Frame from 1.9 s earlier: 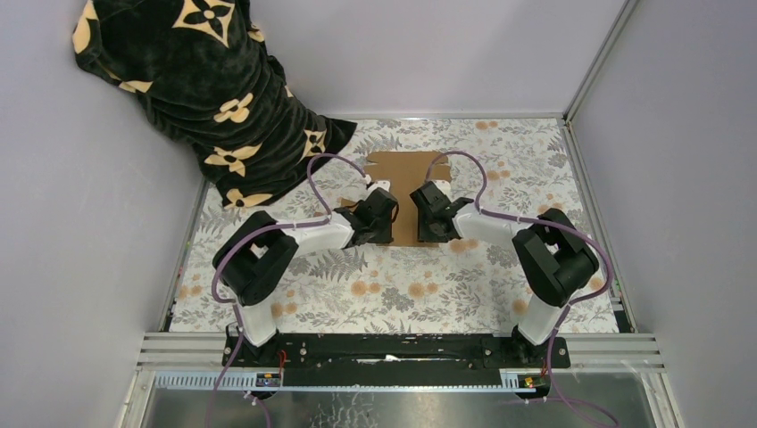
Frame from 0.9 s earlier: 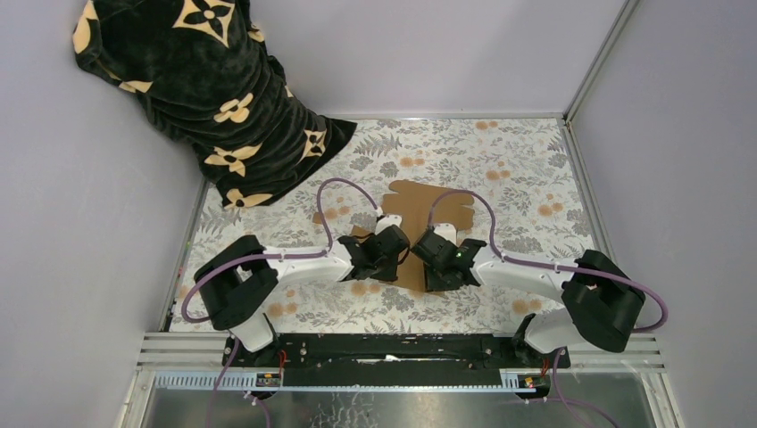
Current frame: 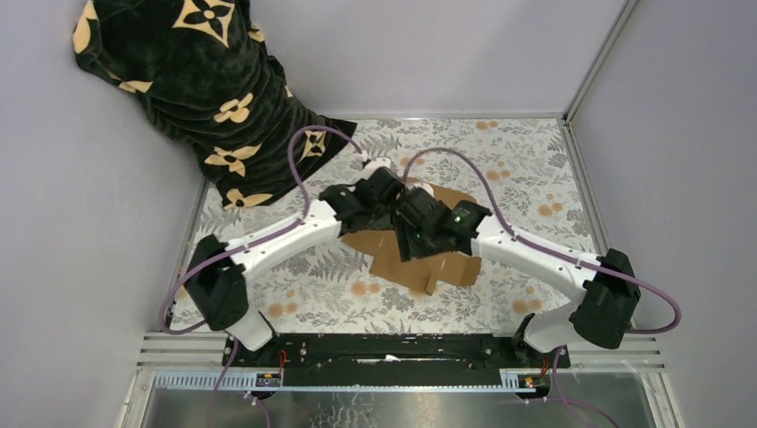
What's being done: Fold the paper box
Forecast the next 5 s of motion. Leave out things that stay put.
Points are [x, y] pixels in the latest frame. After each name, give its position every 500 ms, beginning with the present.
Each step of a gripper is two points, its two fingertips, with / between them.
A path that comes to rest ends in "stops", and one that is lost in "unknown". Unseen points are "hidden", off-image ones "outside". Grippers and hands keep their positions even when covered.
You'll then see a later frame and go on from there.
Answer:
brown cardboard box blank: [423, 239] [423, 239] [423, 239] [423, 239] [423, 239] [423, 239] [426, 227] [428, 218] stops
robot's left gripper: [375, 221]/[391, 222] [335, 236]/[362, 232] [349, 254]/[366, 248] [366, 269]/[378, 266] [364, 260]/[375, 259] [370, 260]/[375, 260] [379, 232]/[379, 232] [365, 217]/[370, 217] [355, 234]/[370, 232] [349, 243]/[369, 236] [358, 240]/[376, 237]
robot's right gripper: [402, 255]/[422, 250] [388, 239]/[405, 229] [393, 244]/[410, 232] [404, 239]/[422, 229] [412, 241]/[430, 233] [412, 243]/[429, 235] [414, 236]/[433, 229] [424, 228]/[442, 221] [426, 239]/[437, 232] [408, 243]/[422, 233] [420, 206]/[436, 202]

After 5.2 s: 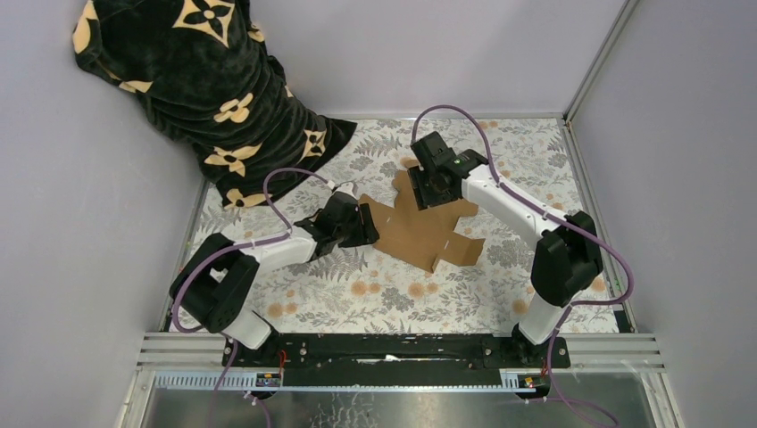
brown cardboard box blank: [428, 218] [428, 218] [428, 218] [439, 209] [439, 209] [439, 209] [439, 209] [441, 206] [443, 202] [447, 191] [443, 201]
robot's left gripper: [361, 238]/[379, 235] [365, 235]/[375, 235] [376, 231]/[377, 231] [390, 209]/[391, 209] [365, 226]/[379, 227] [372, 221]/[385, 223] [376, 225]/[389, 227] [382, 227]/[390, 229] [391, 228]/[391, 228] [397, 201]/[397, 201] [384, 218]/[384, 218]
robot's right gripper: [423, 206]/[439, 202] [433, 234]/[449, 230] [432, 238]/[448, 233] [426, 238]/[437, 232] [428, 235]/[438, 231] [427, 241]/[439, 236] [429, 243]/[440, 238] [429, 244]/[440, 240] [429, 246]/[440, 241] [428, 242]/[437, 237] [419, 236]/[435, 225]

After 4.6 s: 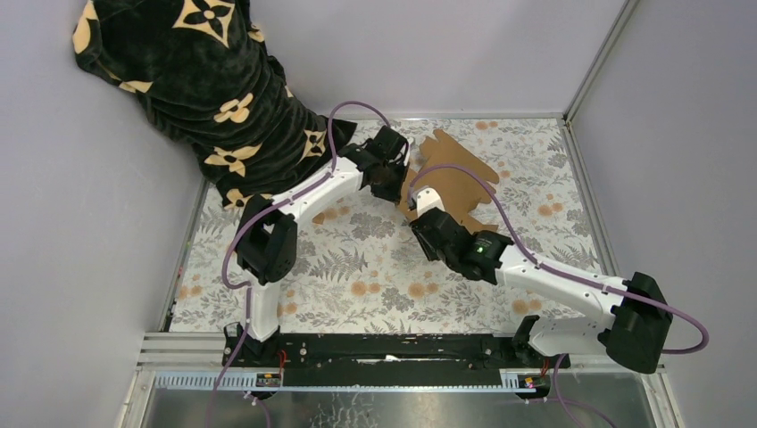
brown cardboard box blank: [448, 186] [441, 206] [440, 209] [440, 207] [440, 204] [441, 203] [446, 209] [445, 219] [439, 224] [432, 228] [431, 229]
robot's left gripper: [397, 200]/[397, 200] [384, 219]/[384, 219] [382, 220]/[382, 220] [381, 219]/[381, 219] [366, 202]/[384, 203] [380, 211]/[395, 210] [383, 218]/[398, 217] [385, 203]/[401, 200] [388, 199]/[402, 196] [380, 196]/[399, 190] [379, 191]/[401, 185]
robot's right gripper: [426, 240]/[437, 233] [414, 242]/[430, 229] [400, 253]/[414, 239] [408, 252]/[412, 247] [413, 239]/[413, 239] [409, 232]/[409, 232] [411, 232]/[411, 232] [406, 232]/[406, 232] [407, 232]/[407, 232] [398, 234]/[398, 234] [399, 231]/[399, 231]

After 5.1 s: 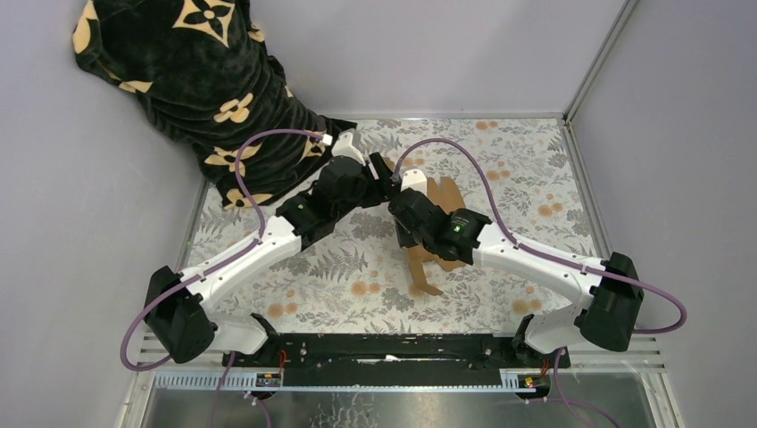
brown cardboard box blank: [432, 228] [433, 229] [434, 231] [436, 232] [436, 234] [435, 237] [432, 240] [421, 241] stops
robot's left gripper: [384, 188]/[405, 183] [393, 192]/[410, 188] [369, 182]/[392, 174] [372, 186]/[392, 180] [376, 197]/[395, 192] [374, 197]/[393, 192] [362, 191]/[382, 184] [347, 174]/[367, 167] [360, 195]/[379, 192] [370, 214]/[382, 213] [374, 219]/[385, 219]
robot's right gripper: [402, 229]/[402, 229] [405, 230]/[405, 230] [406, 232]/[406, 232] [409, 234]/[409, 234] [408, 236]/[408, 236] [410, 235]/[410, 235] [406, 230]/[406, 230] [394, 214]/[394, 214] [389, 221]/[389, 221] [393, 225]/[393, 225] [398, 225]/[398, 225]

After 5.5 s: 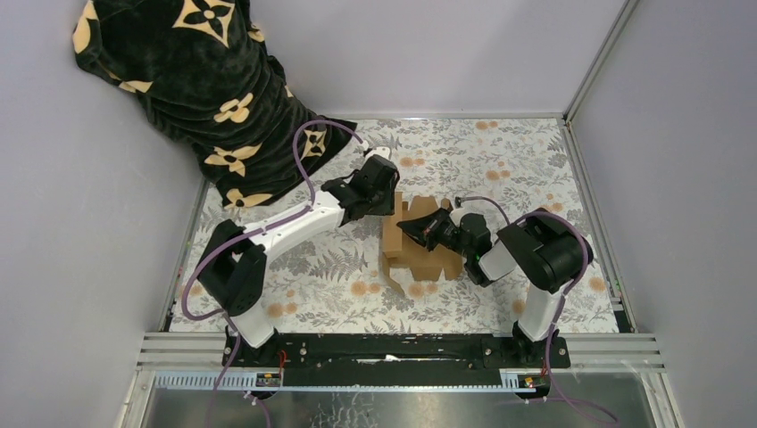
robot's right gripper: [399, 223]/[399, 223] [401, 224]/[401, 224] [402, 222]/[402, 228] [403, 220]/[409, 232] [415, 224]/[427, 236] [434, 225]/[445, 229] [432, 248]/[441, 250] [424, 272]/[433, 273] [415, 239]/[429, 240] [414, 180]/[427, 183] [412, 179]/[424, 182]

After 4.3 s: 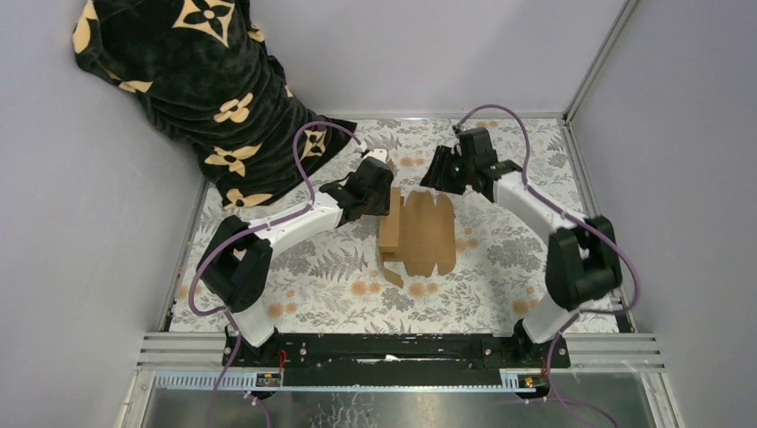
brown cardboard box blank: [416, 234] [416, 234] [415, 236] [411, 240] [403, 246] [398, 249] stops
robot's right gripper: [421, 184]/[435, 188] [412, 181]/[425, 184] [413, 187]/[425, 190] [420, 200]/[431, 202] [428, 220]/[439, 222] [436, 205]/[448, 208] [435, 166]/[445, 172] [424, 176]/[434, 181] [420, 197]/[429, 201] stops

